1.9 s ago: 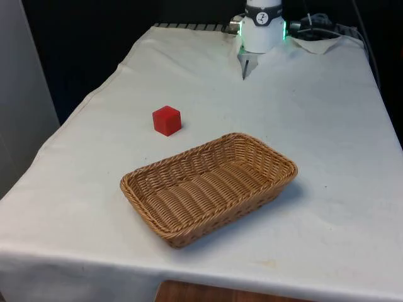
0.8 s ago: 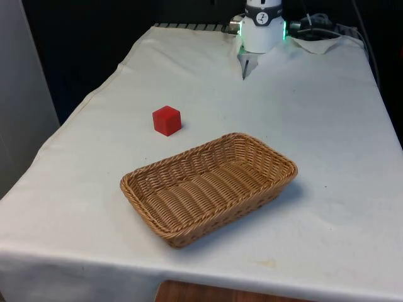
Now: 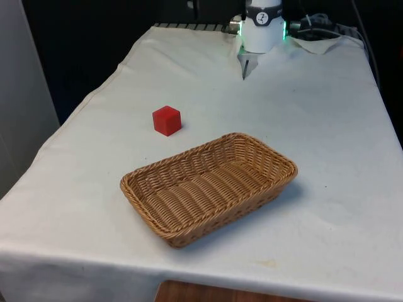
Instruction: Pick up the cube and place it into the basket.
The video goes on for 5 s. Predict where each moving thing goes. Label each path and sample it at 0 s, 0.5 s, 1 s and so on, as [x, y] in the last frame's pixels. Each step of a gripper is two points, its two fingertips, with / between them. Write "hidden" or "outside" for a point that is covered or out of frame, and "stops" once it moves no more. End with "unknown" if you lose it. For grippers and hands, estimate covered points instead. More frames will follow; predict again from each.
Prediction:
black two-finger gripper: [196, 19]/[244, 20] [190, 31]/[235, 31] [186, 40]/[229, 42] [183, 48]/[225, 52] [178, 56]/[218, 61] [171, 62]/[210, 69] [164, 68]/[201, 77] [157, 73]/[191, 83] [152, 78]/[184, 90] [150, 85]/[181, 98] [150, 91]/[179, 105]

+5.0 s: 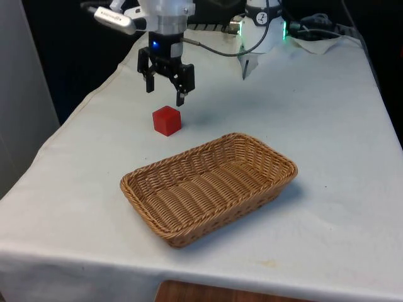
red cube: [167, 121] [167, 121] [167, 121] [167, 121] [167, 121] [167, 121] [169, 122] [169, 118] [168, 113] [168, 104] [168, 94]
black two-finger gripper: [150, 91]/[179, 105] [149, 97]/[178, 111] [150, 101]/[177, 117] [152, 107]/[178, 124] [153, 110]/[178, 127] [157, 113]/[180, 130] [162, 116]/[179, 131] [162, 113]/[178, 127] [162, 108]/[178, 122] [161, 99]/[177, 113] [160, 89]/[176, 103]

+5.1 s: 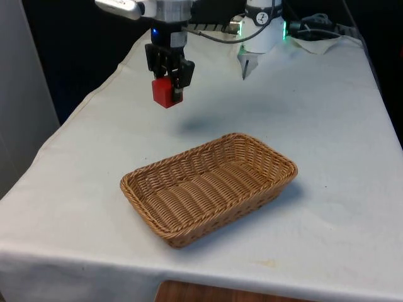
red cube: [167, 92] [167, 82] [165, 70] [163, 59] [165, 50] [170, 44] [173, 43] [177, 46] [181, 49] [186, 53] [192, 58]
black two-finger gripper: [160, 87]/[176, 101] [159, 76]/[176, 90] [157, 65]/[174, 79] [154, 53]/[173, 67] [156, 45]/[175, 58] [160, 40]/[181, 52] [163, 40]/[185, 52] [166, 43]/[189, 54] [170, 47]/[194, 58] [174, 50]/[201, 61] [179, 56]/[208, 67]

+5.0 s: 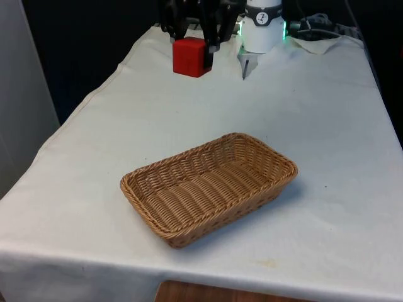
red cube: [192, 57] [196, 65] [200, 77] [203, 93] [206, 110] [210, 125] [212, 139] [215, 152] [217, 165] [219, 176] [220, 181]
black two-finger gripper: [179, 55]/[207, 66] [183, 64]/[213, 74] [186, 76]/[216, 87] [189, 93]/[219, 103] [193, 109]/[222, 120] [196, 125]/[225, 135] [199, 138]/[227, 149] [201, 152]/[230, 162] [204, 164]/[232, 175] [207, 174]/[233, 185] [206, 176]/[235, 187]

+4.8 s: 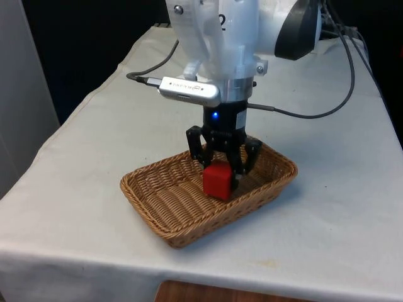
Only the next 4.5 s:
black two-finger gripper: [208, 178]/[234, 189] [203, 173]/[238, 185] [199, 168]/[243, 181] [198, 156]/[244, 169] [199, 143]/[245, 155] [201, 130]/[246, 140] [204, 117]/[248, 125] [205, 103]/[249, 111] [206, 90]/[250, 96] [207, 79]/[251, 84]

